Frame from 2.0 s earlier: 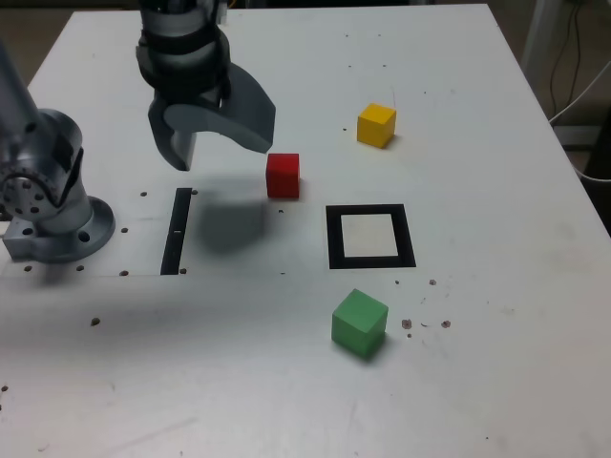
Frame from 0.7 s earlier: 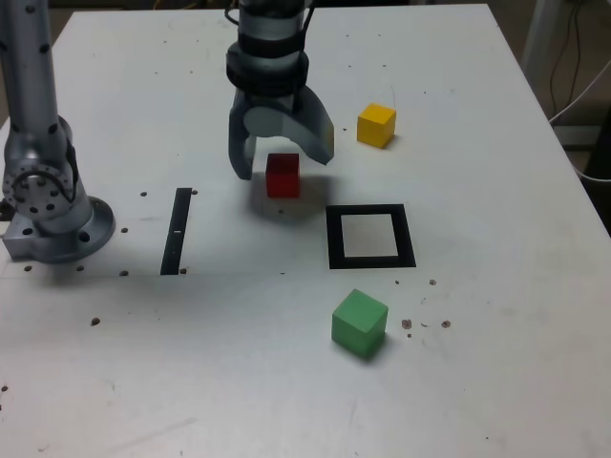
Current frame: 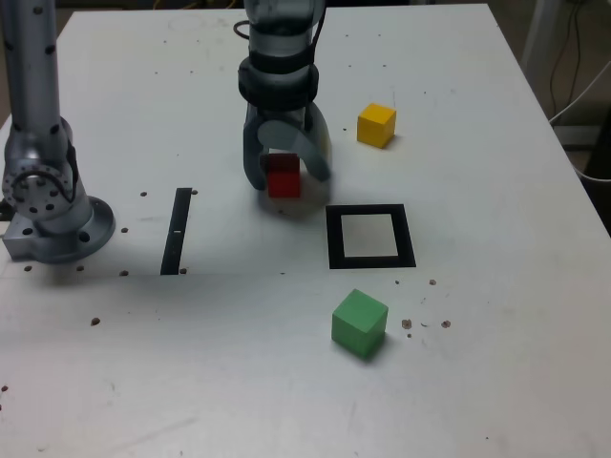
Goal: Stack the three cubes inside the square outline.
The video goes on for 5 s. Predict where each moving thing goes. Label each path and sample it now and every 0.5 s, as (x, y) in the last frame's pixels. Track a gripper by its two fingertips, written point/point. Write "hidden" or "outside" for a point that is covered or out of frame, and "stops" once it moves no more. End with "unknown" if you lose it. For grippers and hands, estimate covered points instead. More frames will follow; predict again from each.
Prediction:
red cube: (283, 176) (277, 177) (302, 170) (324, 187) (347, 205) (357, 214) (359, 218) (361, 222) stops
gripper: (315, 185)/(272, 181) (290, 185)/(267, 183) (311, 176)/(296, 175) (350, 207)/(335, 207) (361, 220)/(342, 218) (365, 219)/(347, 216) (384, 225)/(342, 217) (423, 230)/(343, 215) (422, 219)/(338, 206) (372, 175)/(288, 165) (390, 86)/(315, 73)

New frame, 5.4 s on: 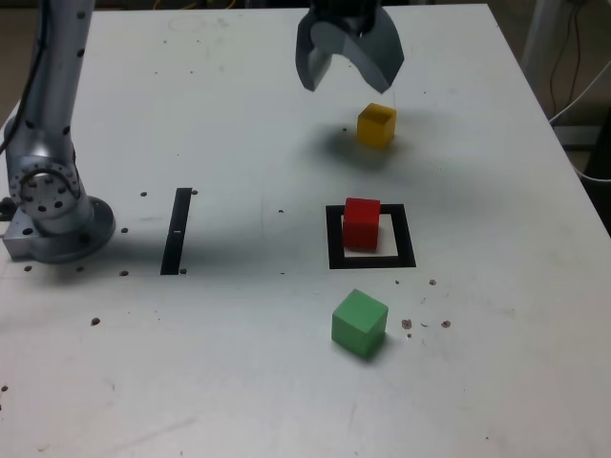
yellow cube: (376, 125) (376, 125) (376, 125) (376, 125) (374, 126) (372, 114) (369, 97) (354, 137) (352, 163) (357, 180) (358, 189)
gripper: (388, 105)/(324, 80) (403, 130)/(342, 103) (402, 143)/(347, 117) (391, 143)/(355, 127) (379, 139)/(361, 131) (377, 140)/(362, 134) (377, 104)/(360, 99) (352, 154)/(331, 150) (362, 178)/(341, 175) (365, 195)/(345, 192) (365, 206)/(345, 203)

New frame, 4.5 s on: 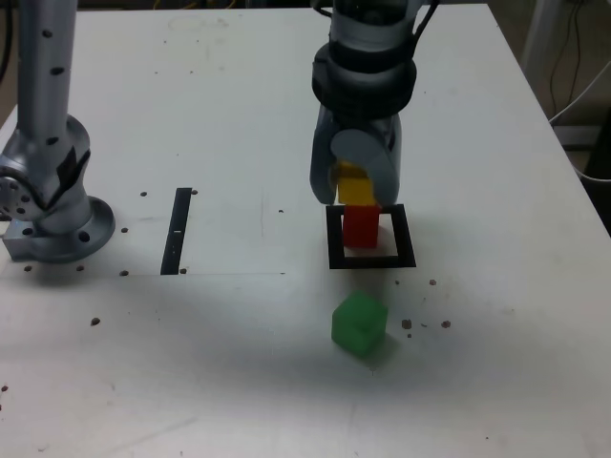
yellow cube: (357, 180) (358, 189) (359, 195) (359, 199) (358, 200) (359, 199) (359, 199) hidden hidden hidden hidden
gripper: (365, 195)/(345, 192) (365, 206)/(345, 203) (372, 210)/(348, 206) (384, 215)/(345, 208) (421, 223)/(338, 207) (400, 224)/(306, 208) (414, 303)/(305, 296) (394, 331)/(301, 323) (414, 351)/(327, 347) (402, 340)/(323, 337) (379, 341)/(326, 339)

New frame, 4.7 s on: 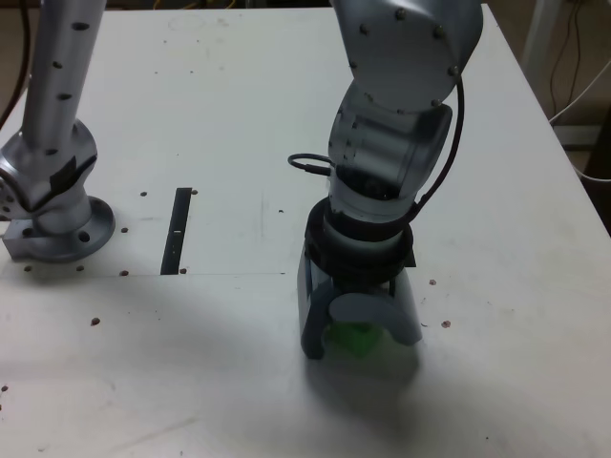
green cube: (357, 323) (353, 320) (347, 303) (335, 247) (336, 187) (361, 163) (358, 161) (356, 168) (361, 173) stops
gripper: (393, 343)/(324, 339) (359, 338)/(327, 337) (352, 332)/(328, 331) (340, 268)/(313, 267) (338, 187)/(312, 183) (371, 179)/(347, 177) (366, 176)/(342, 173) (369, 188)/(344, 185) (402, 194)/(339, 186) (423, 192)/(334, 181) (395, 165)/(304, 153)

